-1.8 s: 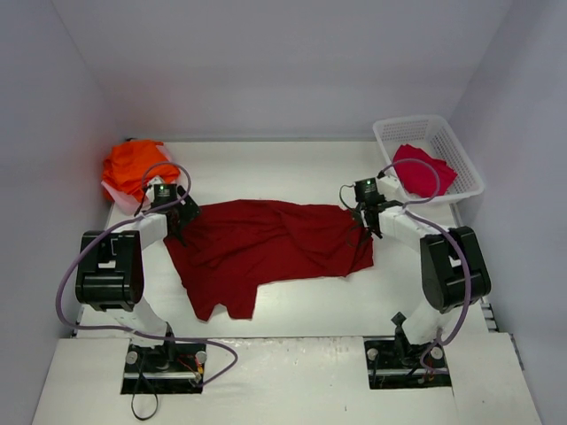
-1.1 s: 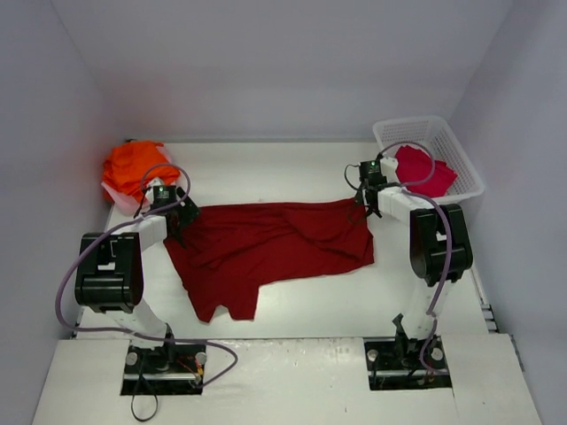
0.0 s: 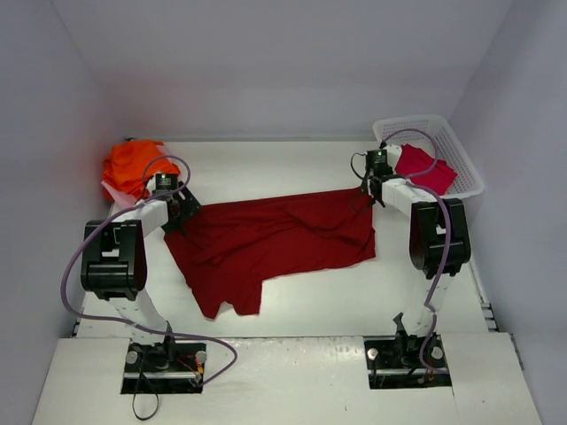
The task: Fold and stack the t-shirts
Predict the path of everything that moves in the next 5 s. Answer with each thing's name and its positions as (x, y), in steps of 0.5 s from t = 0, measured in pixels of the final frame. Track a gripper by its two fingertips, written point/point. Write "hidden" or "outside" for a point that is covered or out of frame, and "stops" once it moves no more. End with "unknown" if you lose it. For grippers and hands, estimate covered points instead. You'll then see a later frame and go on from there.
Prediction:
robot's left gripper: (177, 225)/(195, 212) (172, 223)/(189, 209) (180, 222)/(198, 208) (195, 241)/(213, 227) (196, 247)/(214, 232) (199, 251)/(216, 236) (201, 248)/(214, 237) (208, 243)/(209, 242) (209, 242)/(209, 242) (204, 245)/(204, 245) (191, 247)/(191, 247)
robot's right gripper: (372, 189)/(372, 189) (366, 184)/(385, 191) (368, 189)/(389, 198) (359, 210)/(381, 219) (360, 219)/(381, 228) (364, 220)/(375, 225) (364, 220)/(375, 225) (361, 222)/(372, 226) (362, 230)/(369, 233) (373, 235)/(373, 235) (383, 232)/(383, 232)

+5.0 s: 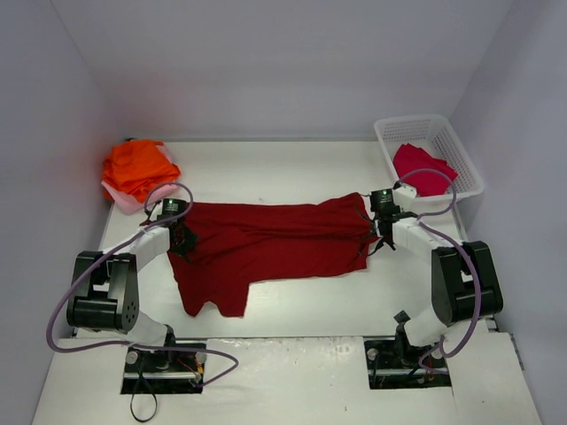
robot's left gripper: (191, 247)/(191, 247) (190, 248)/(191, 247) (178, 251)/(193, 238) (186, 250)/(200, 237) (199, 242)/(200, 241) (196, 241)/(196, 241) (177, 234)/(177, 234) (171, 239)/(171, 239) (165, 247)/(165, 247) (153, 253)/(168, 236) (157, 245)/(173, 226)
robot's right gripper: (383, 232)/(383, 232) (383, 233)/(383, 233) (383, 234)/(383, 234) (383, 234)/(383, 234) (382, 235)/(382, 235) (383, 235)/(383, 235) (382, 234)/(382, 234) (381, 234)/(381, 234) (378, 235)/(378, 235) (365, 229)/(391, 240) (343, 221)/(372, 230)

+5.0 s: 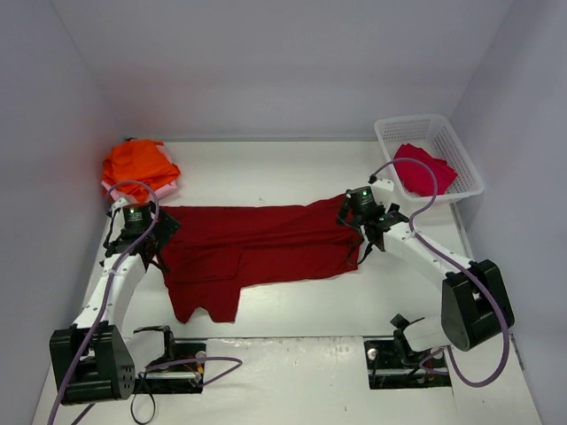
dark red t-shirt: (251, 251) (251, 251) (251, 251) (250, 250) (250, 249) (250, 248) (251, 244) (256, 237) (258, 229) stops
robot's left gripper: (157, 245)/(173, 226) (179, 253)/(197, 236) (184, 270)/(201, 253) (187, 277)/(205, 260) (191, 254)/(209, 238) (191, 246)/(209, 231) (193, 239)/(211, 224) (200, 232)/(219, 219) (204, 228)/(222, 215) (197, 230)/(216, 216) (181, 231)/(201, 215)
robot's right gripper: (345, 220)/(374, 230) (311, 240)/(339, 245) (310, 248)/(337, 256) (313, 253)/(340, 261) (303, 241)/(330, 247) (309, 238)/(335, 244) (315, 235)/(341, 244) (324, 229)/(349, 238) (324, 215)/(349, 223) (330, 215)/(355, 222) (338, 215)/(365, 225)

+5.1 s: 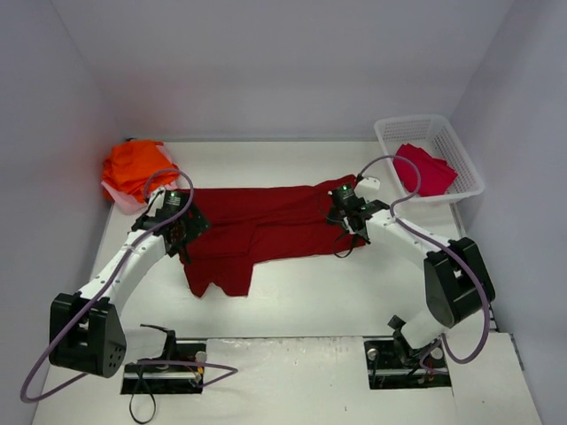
robot's left gripper: (183, 244)/(204, 228) (190, 257)/(210, 240) (202, 274)/(222, 258) (214, 285)/(234, 270) (214, 293)/(233, 277) (222, 288)/(229, 283) (225, 288)/(230, 284) stops
robot's right gripper: (338, 224)/(365, 233) (333, 234)/(359, 243) (335, 237)/(361, 247) (336, 237)/(362, 246) (337, 237)/(363, 246) (337, 236)/(363, 246) (338, 237)/(363, 246) (339, 241)/(364, 249) (347, 245)/(357, 249) (346, 245)/(356, 249) (345, 249)/(350, 251)

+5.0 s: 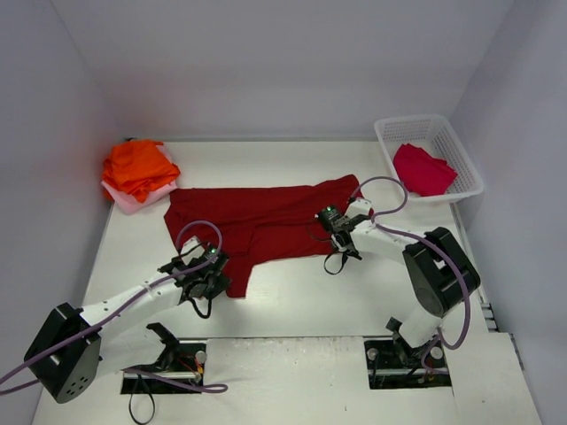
dark red t-shirt: (260, 227) (260, 227) (259, 225) (257, 221) (256, 218) (257, 215) (258, 212) (259, 210) (261, 209) stops
robot's left gripper: (226, 285)/(226, 285) (223, 283)/(223, 283) (220, 264)/(220, 264) (211, 252)/(211, 252) (212, 242)/(212, 242) (211, 231)/(211, 231) (210, 218)/(210, 218) (210, 208)/(210, 208) (211, 203)/(211, 203) (215, 196)/(215, 196) (217, 196)/(217, 196)
robot's right gripper: (345, 249)/(349, 251) (344, 249)/(344, 249) (343, 242)/(343, 242) (341, 225)/(341, 225) (340, 216)/(340, 216) (342, 207)/(342, 207) (341, 202)/(341, 202) (345, 196)/(345, 196) (347, 198)/(347, 198) stops

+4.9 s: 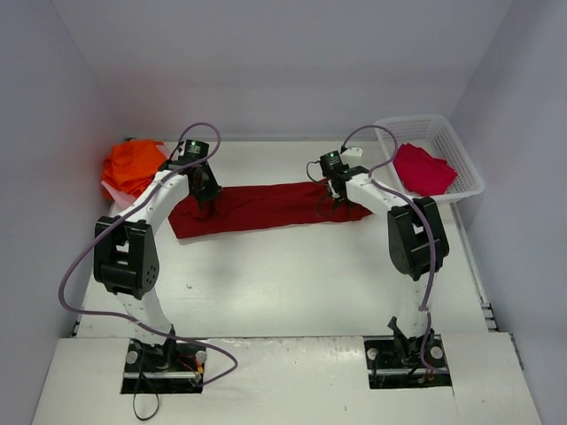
robot's left gripper: (216, 197)/(216, 197) (217, 190)/(217, 190) (216, 190)/(216, 190) (212, 191)/(212, 191) (210, 191)/(210, 191) (211, 193)/(211, 193) (210, 194)/(210, 194) (209, 193)/(209, 193) (197, 196)/(216, 185) (196, 200)/(216, 188) (201, 204)/(221, 192)
robot's right gripper: (348, 199)/(348, 199) (348, 198)/(348, 198) (348, 190)/(348, 190) (346, 185)/(346, 185) (342, 190)/(342, 190) (343, 186)/(343, 186) (345, 179)/(345, 179) (340, 170)/(346, 171) (317, 178)/(332, 179) (291, 196)/(306, 196) (289, 202)/(304, 202)

